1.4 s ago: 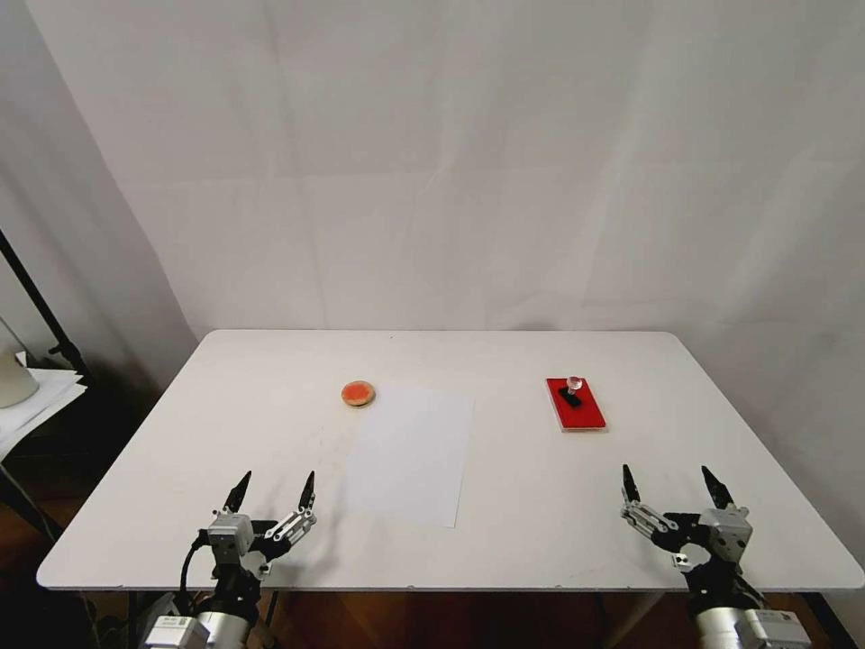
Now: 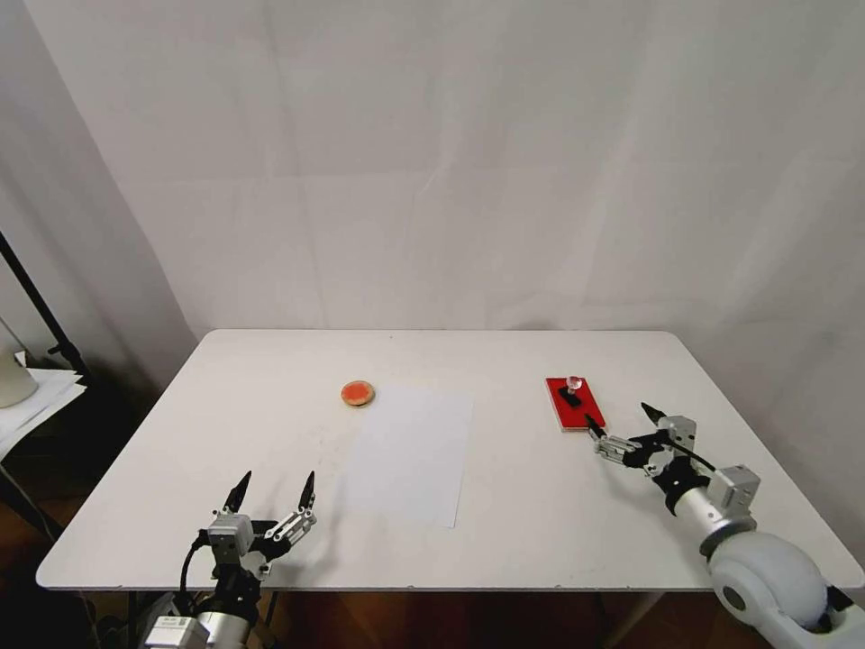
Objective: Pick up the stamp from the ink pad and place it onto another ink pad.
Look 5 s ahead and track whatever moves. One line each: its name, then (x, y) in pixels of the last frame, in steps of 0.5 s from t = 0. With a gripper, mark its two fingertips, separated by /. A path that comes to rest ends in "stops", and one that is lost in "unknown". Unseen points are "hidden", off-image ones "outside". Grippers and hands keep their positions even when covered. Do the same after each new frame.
stamp with clear knob: (572, 392) (572, 392) (572, 392) (575, 392) (572, 381) (482, 369) (431, 399) (430, 388) (368, 375) (350, 377) (355, 381)
robot's right gripper: (646, 402)/(591, 411) (605, 384)/(557, 391) (596, 379)/(557, 382) (580, 384)/(566, 385) (575, 377)/(570, 378) (488, 353)/(484, 355) (432, 393)/(428, 395) (428, 374)/(424, 376) (358, 358)/(353, 361) (350, 371)/(346, 373) (356, 375)/(350, 378)

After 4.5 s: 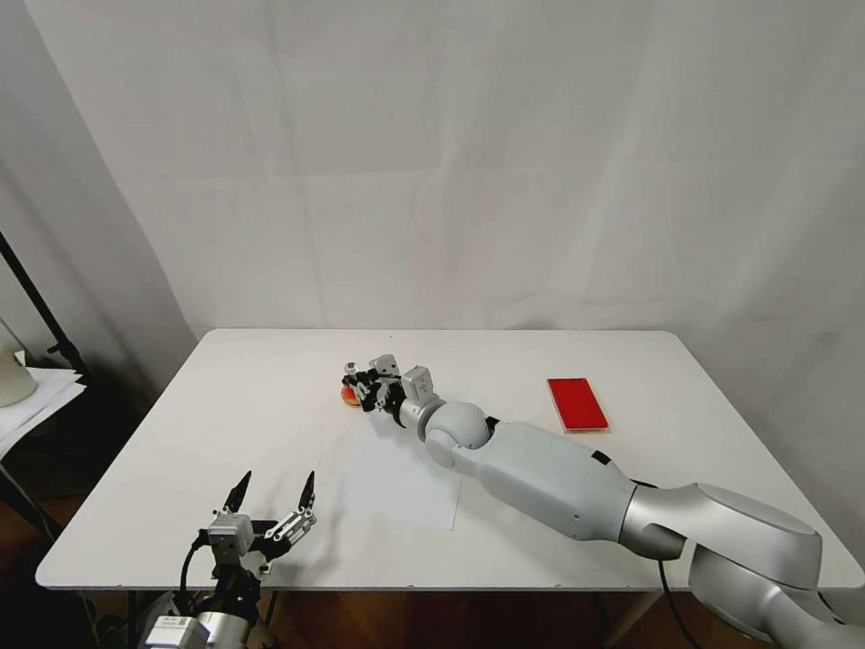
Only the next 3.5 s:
robot's right gripper: (350, 371)/(346, 373) (356, 375)/(350, 378) (371, 365)/(342, 381) (473, 365)/(435, 401) (626, 398)/(568, 414) (699, 474)/(630, 474) (696, 488)/(626, 488) (694, 480)/(623, 481)

